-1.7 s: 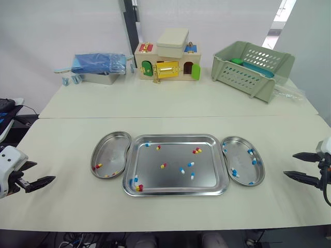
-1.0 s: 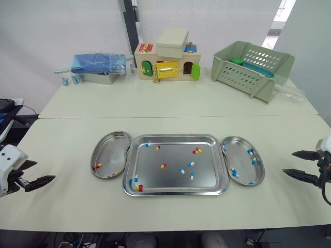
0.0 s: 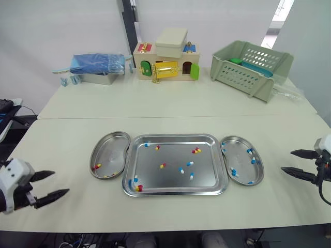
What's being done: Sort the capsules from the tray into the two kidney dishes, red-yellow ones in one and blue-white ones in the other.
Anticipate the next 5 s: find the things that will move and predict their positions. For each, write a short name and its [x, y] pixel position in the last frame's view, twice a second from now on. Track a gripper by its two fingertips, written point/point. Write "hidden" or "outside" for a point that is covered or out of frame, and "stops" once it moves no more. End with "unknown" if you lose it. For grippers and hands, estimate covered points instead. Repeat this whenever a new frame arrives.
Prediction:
red-yellow capsule: [139, 187] [142, 186] stops
blue-white capsule: [136, 179] [139, 178] [143, 177] [142, 177] [141, 177] [141, 177] [141, 177] hidden hidden hidden hidden
blue-white capsule: [147, 145] [151, 145] stops
red-yellow capsule: [157, 148] [161, 148] stops
left gripper: [55, 172]/[70, 189] [79, 179]/[95, 200] [103, 187]/[119, 211] [122, 167]/[126, 194] [141, 159]/[134, 182] [153, 162]/[141, 179] [152, 170]/[142, 182] [152, 176]/[142, 184] [151, 180]/[141, 186] [150, 183]/[140, 189] [150, 184]/[140, 189]
right gripper: [290, 152]/[281, 168] [290, 158]/[281, 174] [289, 163]/[282, 180] [251, 190]/[248, 219] [230, 199]/[227, 233] [224, 198]/[219, 231] [223, 199]/[218, 231] [223, 198]/[217, 230] [223, 198]/[217, 229] [223, 197]/[217, 228] [224, 196]/[217, 226]

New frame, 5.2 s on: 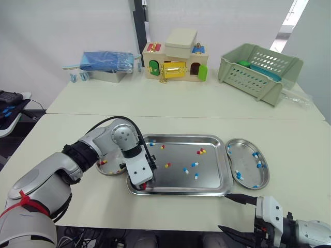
red-yellow capsule: [143, 185] [144, 184] [145, 183] [134, 175] [120, 162] [115, 158] [115, 161] [112, 165] [109, 171] stops
left gripper: [150, 183]/[141, 189] [148, 183]/[142, 187] [146, 182]/[144, 185] [136, 173]/[134, 177] [120, 160]/[119, 164] [114, 151]/[114, 163] [114, 146]/[113, 167] [108, 147]/[110, 169] [51, 160]/[64, 180] [29, 187]/[47, 204] [42, 179]/[58, 198]
right gripper: [224, 195]/[217, 225] [224, 195]/[217, 224] [224, 194]/[217, 224] [222, 195]/[216, 225] [221, 194]/[215, 225] [221, 192]/[214, 221] [222, 189]/[215, 218] [232, 185]/[226, 214] [268, 170]/[263, 194] [293, 164]/[287, 184] [293, 166]/[287, 187]

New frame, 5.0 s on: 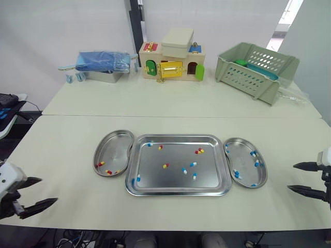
blue-white capsule: [139, 178] [140, 178] [139, 178] [141, 177] [140, 177] [139, 178] [138, 178] [138, 178] [137, 178] [149, 172] [210, 162]
left gripper: [42, 179]/[58, 198] [93, 193]/[106, 220] [107, 194]/[126, 220] [100, 193]/[124, 211] [102, 187]/[128, 203] [105, 188]/[130, 204] [103, 188]/[128, 204] [101, 189]/[126, 204] [100, 190]/[125, 204] [112, 193]/[132, 217] [129, 190]/[143, 221]
right gripper: [293, 166]/[287, 187] [292, 162]/[287, 181] [278, 142]/[276, 165] [191, 144]/[191, 171] [163, 151]/[161, 177] [149, 160]/[149, 175] [143, 165]/[140, 181] [138, 171]/[135, 186] [137, 175]/[135, 182] [148, 168]/[149, 175] [209, 159]/[208, 165]

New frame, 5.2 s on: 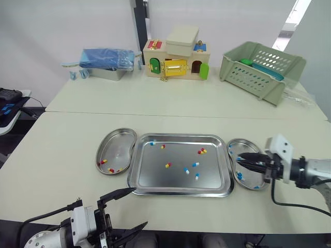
blue-white capsule: [238, 158] [254, 164] [243, 171] [240, 172] [239, 172] [239, 172] [239, 172] [241, 172] [240, 172] [240, 172] hidden
left gripper: [137, 188]/[148, 222] [136, 194]/[148, 228] [124, 189]/[138, 220] [75, 175]/[93, 194] [56, 167]/[74, 185] [53, 170]/[71, 188] [75, 185]/[93, 205] [103, 189]/[126, 208] [104, 191]/[127, 207] [100, 191]/[125, 206] [95, 196]/[120, 209]
right gripper: [238, 155]/[236, 161] [256, 158]/[252, 166] [264, 155]/[255, 173] [288, 159]/[281, 176] [292, 162]/[284, 180] [295, 164]/[287, 181] [296, 162]/[288, 180] [296, 163]/[288, 180] [264, 134]/[258, 154] [167, 130]/[163, 152] [150, 139]/[146, 151]

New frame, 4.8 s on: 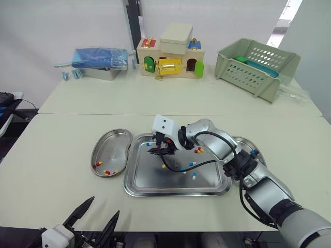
blue-white capsule: [148, 144] [147, 145] hidden hidden [143, 146] [201, 153] [219, 155] [238, 157] [256, 159] stops
left gripper: [95, 196]/[119, 210] [96, 194]/[122, 208] [98, 188]/[124, 200] [98, 189]/[124, 202] [103, 190]/[127, 208] [118, 193]/[131, 222] [107, 185]/[122, 211] [97, 178]/[113, 201] [86, 171]/[104, 190] [46, 164]/[67, 177] [62, 158]/[78, 175]
right gripper: [152, 137]/[147, 151] [146, 141]/[144, 151] [143, 142]/[140, 153] [144, 144]/[143, 147] [142, 144]/[141, 148] [200, 151]/[199, 156] [228, 152]/[224, 161] [256, 154]/[249, 167] [283, 156]/[274, 173] [289, 157]/[279, 174] [289, 167]/[281, 186]

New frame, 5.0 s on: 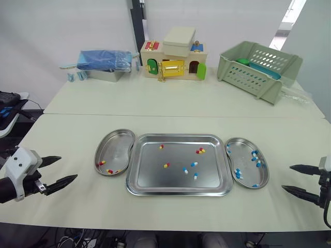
left gripper: [62, 158]/[78, 175] [114, 136]/[122, 159] [131, 140]/[142, 156] [147, 144]/[162, 153] [155, 146]/[169, 152] [157, 145]/[170, 151] [161, 145]/[167, 148] [162, 145]/[165, 147] [148, 135]/[151, 136] [107, 139]/[110, 139] [108, 144]/[112, 144]
right gripper: [289, 167]/[281, 186] [261, 188]/[254, 215] [254, 190]/[245, 217] [247, 192]/[236, 218] [245, 193]/[233, 218] [245, 193]/[232, 217] [246, 191]/[232, 214] [247, 190]/[233, 212] [244, 192]/[233, 218] [238, 184]/[229, 211] [236, 180]/[227, 207]

